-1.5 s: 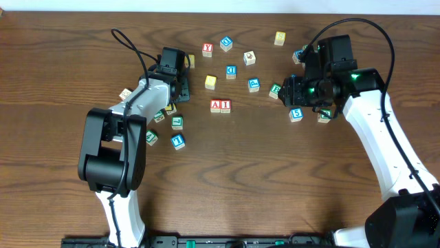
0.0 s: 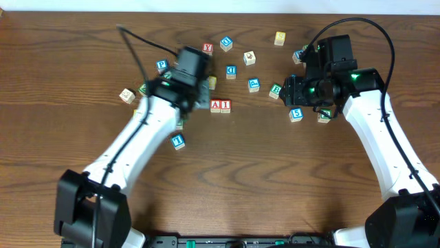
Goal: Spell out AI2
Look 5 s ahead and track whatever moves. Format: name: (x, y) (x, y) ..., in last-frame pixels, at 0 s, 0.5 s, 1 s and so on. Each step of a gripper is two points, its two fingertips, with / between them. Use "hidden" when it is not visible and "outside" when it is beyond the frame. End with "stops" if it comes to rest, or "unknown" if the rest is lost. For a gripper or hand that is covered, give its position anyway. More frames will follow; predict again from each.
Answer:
robot's left gripper: (190, 92)/(199, 92) (230, 109)/(238, 112) (250, 106)/(258, 110) (250, 109)/(256, 114) (242, 98)/(247, 104) (240, 98)/(246, 108) (245, 84)/(255, 100) (164, 62)/(188, 63) (116, 85)/(138, 77) (119, 88)/(141, 80) (119, 90)/(141, 82)
robot's right gripper: (281, 94)/(303, 94) (310, 85)/(332, 90) (346, 85)/(366, 95) (343, 88)/(363, 98) (343, 90)/(362, 100) (343, 90)/(362, 100) (343, 90)/(362, 100) (304, 79)/(321, 82) (249, 72)/(265, 66) (244, 88)/(249, 87) (240, 90)/(240, 90)

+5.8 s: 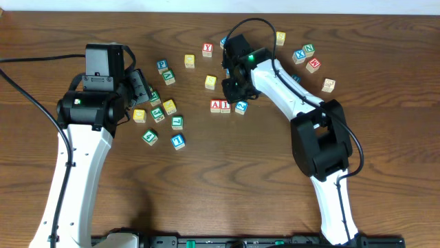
robot's right gripper: (234, 97)/(234, 97) (239, 101)/(239, 101) (255, 96)/(255, 96) (254, 111)/(254, 111) (252, 114)/(252, 114) (250, 116)/(250, 116) (252, 116)/(252, 116) (253, 120)/(253, 120) (250, 117)/(250, 117) (245, 111)/(245, 111) (241, 111)/(241, 111)

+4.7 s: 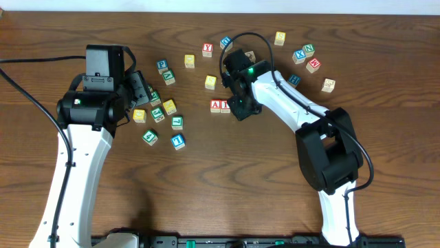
robot's right gripper: (243, 111)/(243, 111) (246, 105)/(246, 105) (250, 93)/(250, 93) (242, 92)/(242, 92) (243, 95)/(243, 95) (253, 100)/(253, 100) (251, 112)/(251, 112) (245, 110)/(245, 110) (242, 108)/(242, 108) (241, 106)/(241, 106) (242, 104)/(242, 104)

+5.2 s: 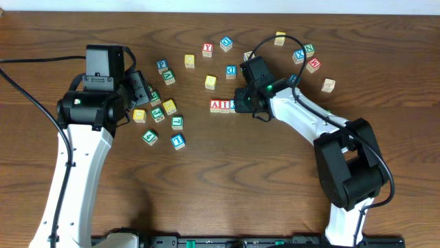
robot's left gripper: (119, 93)/(142, 85) (119, 92)/(142, 85) (107, 89)/(131, 82) stops
robot's right gripper: (242, 103)/(243, 103) (251, 91)/(256, 90) (307, 90)/(321, 90) (312, 106)/(353, 101) (312, 110)/(353, 106) (315, 94)/(358, 91) (331, 105)/(373, 104) (319, 133)/(357, 131) (315, 141)/(352, 139) stops

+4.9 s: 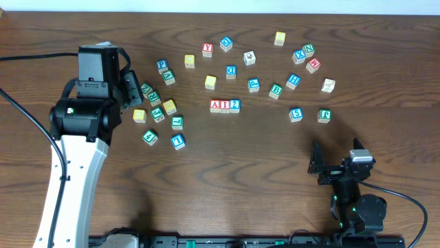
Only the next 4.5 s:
robot's left gripper: (106, 89)/(131, 83) (107, 100)/(131, 94) (79, 106)/(106, 97) (87, 123)/(112, 117) (98, 138)/(122, 132) (105, 144)/(128, 139) stops

